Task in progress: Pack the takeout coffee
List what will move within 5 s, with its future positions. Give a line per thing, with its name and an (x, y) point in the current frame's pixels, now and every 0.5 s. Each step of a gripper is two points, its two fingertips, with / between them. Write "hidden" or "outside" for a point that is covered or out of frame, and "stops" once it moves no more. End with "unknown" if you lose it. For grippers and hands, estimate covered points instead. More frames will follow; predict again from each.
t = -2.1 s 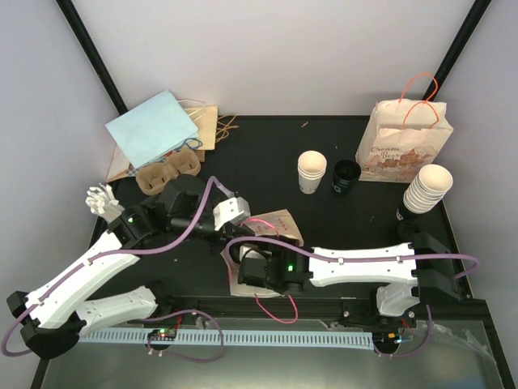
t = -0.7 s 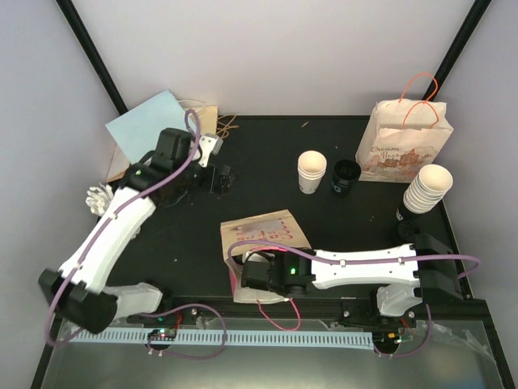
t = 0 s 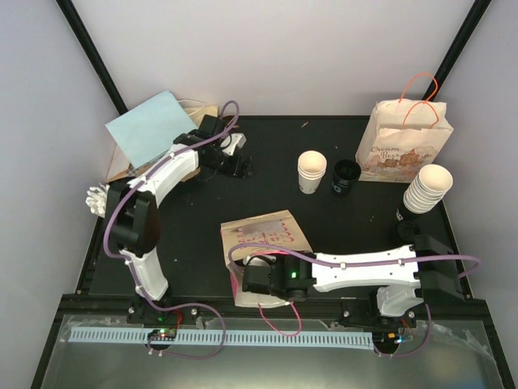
paper bag with pink handles: (265, 257) (266, 258) (267, 257) (268, 256) (267, 255) (266, 255) (263, 257) (259, 260) stops
left gripper: (254, 169)/(252, 173) (258, 170)/(256, 175) (266, 177)/(263, 181) (273, 183)/(270, 187) (278, 191)/(274, 195) (278, 199)/(274, 203) (275, 205)/(271, 208) (274, 209)/(270, 213) stops
right gripper: (268, 245)/(289, 245) (269, 246)/(290, 245) (269, 246)/(290, 244) (270, 246)/(291, 244) (270, 246)/(291, 244) (268, 246)/(289, 244) (265, 247)/(286, 246) (260, 250)/(281, 249) (259, 252)/(280, 251) stops

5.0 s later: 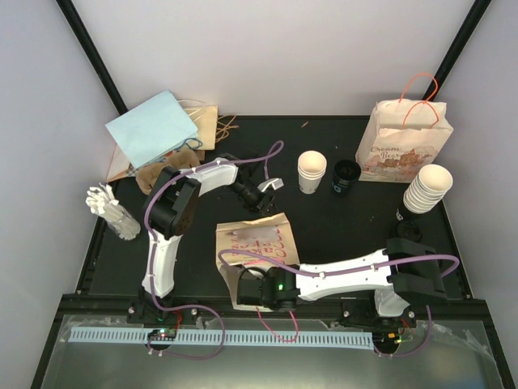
paper bag with pink handles: (257, 261) (255, 261) (253, 262) (252, 262) (250, 262) (252, 260) (252, 262) (255, 267) (257, 268) (257, 264) (251, 248)
left gripper: (275, 211)/(270, 215) (274, 213)/(269, 216) (273, 214)/(269, 218) (273, 216)/(268, 219) (272, 217)/(267, 220) (272, 217)/(267, 220) (271, 221)/(266, 224) (271, 228)/(266, 231) (271, 225)/(266, 228) (271, 203)/(267, 207) (248, 175)/(246, 180)
right gripper: (257, 253)/(278, 253) (256, 255)/(277, 255) (254, 257)/(275, 258) (252, 263)/(273, 264) (250, 267)/(271, 269) (253, 255)/(274, 256) (254, 254)/(275, 255) (256, 255)/(277, 256) (257, 257)/(278, 258) (257, 256)/(278, 259) (254, 253)/(276, 257)

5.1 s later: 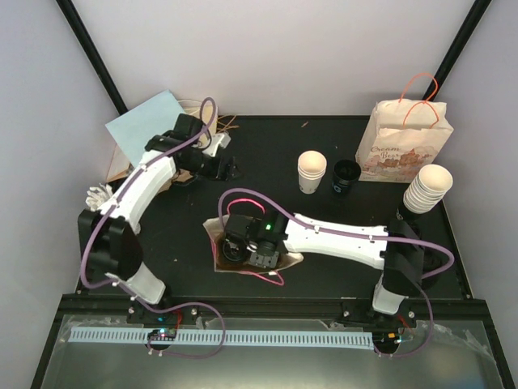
paper bag with pink handles: (250, 245) (249, 238) (248, 233) (248, 233) (248, 233) (249, 230) (251, 223) (252, 223) (255, 221) stops
black lidded coffee cup: (236, 249) (234, 243) (232, 240) (232, 240) (232, 239) (234, 236) (239, 227) (240, 226) (241, 223) stops
black lidded coffee cup: hidden hidden (265, 241) (265, 241) (265, 241) (265, 237) (269, 227) (271, 227) (272, 225) (271, 224) hidden
brown pulp cup carrier: (250, 251) hidden hidden hidden hidden hidden (254, 229) (255, 229) (256, 226) stops
left gripper: (242, 169)/(240, 175) (231, 179)/(230, 185) (222, 188)/(222, 194) (218, 196)/(217, 202) (217, 204)/(215, 211) (217, 205)/(216, 210) (218, 207)/(217, 211) (218, 207)/(217, 211) (220, 227)/(219, 231) (220, 222)/(219, 227) (219, 218)/(218, 223)
right gripper: (253, 252)/(275, 256) (252, 245)/(274, 250) (251, 241)/(273, 245) (251, 241)/(273, 245) (251, 240)/(273, 244) (250, 237)/(272, 241) (252, 231)/(273, 235) (252, 231)/(274, 235) (252, 229)/(274, 233) (253, 228)/(274, 233) (258, 227)/(276, 235)

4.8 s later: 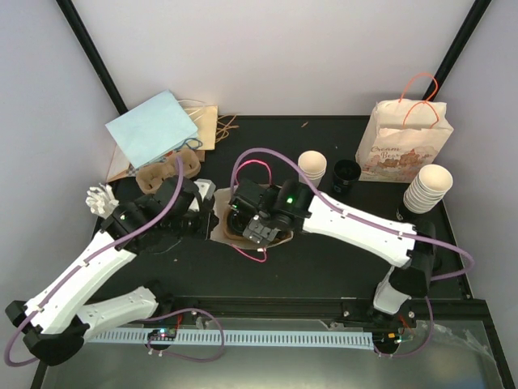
paper bag with pink handles: (252, 218) (254, 223) (260, 232) (262, 235) (264, 237) (266, 232) (269, 222) (273, 207) (271, 204) stops
black lidded coffee cup: (240, 220) (246, 219) (250, 223) hidden hidden (253, 225) (258, 216) (260, 211) (257, 211) stops
black lidded coffee cup: (271, 223) hidden (280, 229) (280, 232) (281, 233) (283, 229) (287, 229) (289, 223) (286, 217) stops
brown pulp cup carrier: (255, 223) (260, 222) hidden hidden hidden (268, 226) (273, 223) (274, 219) hidden hidden hidden
left gripper: (219, 218)/(219, 223) (220, 222)/(219, 227) (227, 237)/(226, 241) (229, 247)/(228, 251) (231, 252)/(229, 256) (233, 233)/(232, 237) (237, 205)/(236, 209) (243, 187)/(243, 191) (239, 185)/(238, 188) (241, 180)/(240, 184) (226, 171)/(225, 177)
right gripper: (254, 227)/(274, 233) (272, 227)/(284, 235) (282, 217)/(288, 226) (283, 222)/(292, 235) (285, 224)/(296, 241) (294, 212)/(302, 231) (310, 202)/(314, 218) (318, 196)/(320, 203) (310, 202)/(314, 213) (307, 206)/(311, 215) (298, 203)/(307, 221)

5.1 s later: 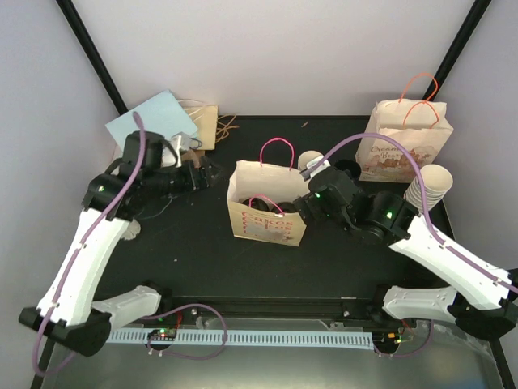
left gripper: (220, 169)/(219, 175) (170, 190)/(172, 197) (133, 203)/(137, 209) (120, 193)/(130, 194) (111, 194)/(122, 194) (107, 195)/(118, 195) (106, 195)/(116, 195) (106, 196)/(115, 196) (106, 195)/(113, 195) stops
right gripper: (295, 202)/(306, 223) (299, 191)/(308, 215) (308, 201)/(315, 222) (312, 203)/(321, 227) (312, 203)/(322, 227) (312, 204)/(322, 229) stops

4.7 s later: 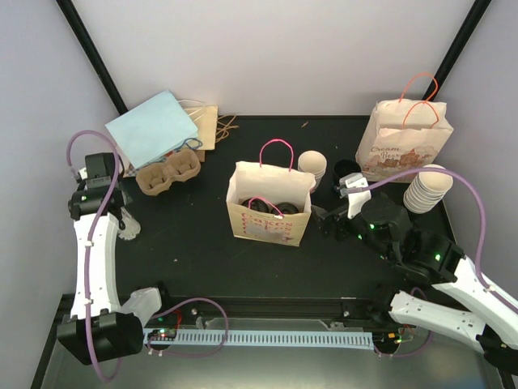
white wrapped straw: (113, 211) (113, 211) (113, 211) (110, 207) (101, 202) (106, 183) (138, 164) (166, 161) (182, 155) (207, 155) (236, 154)
left gripper: (105, 196)/(111, 196) (104, 195)/(109, 195) (104, 194)/(108, 194) (97, 188)/(101, 188) (83, 183)/(87, 184) (89, 174)/(94, 175) (122, 163)/(127, 165) (145, 156)/(150, 159) (163, 140)/(167, 144) (193, 137)/(197, 141) (226, 135)/(229, 139)
right gripper: (312, 206)/(321, 233) (312, 206)/(322, 233) (313, 207)/(323, 233) (309, 206)/(319, 232) (308, 203)/(318, 230) (310, 200)/(319, 226) (313, 197)/(322, 224) (315, 196)/(325, 224) (317, 194)/(328, 223) (321, 193)/(331, 222) (325, 193)/(334, 223)

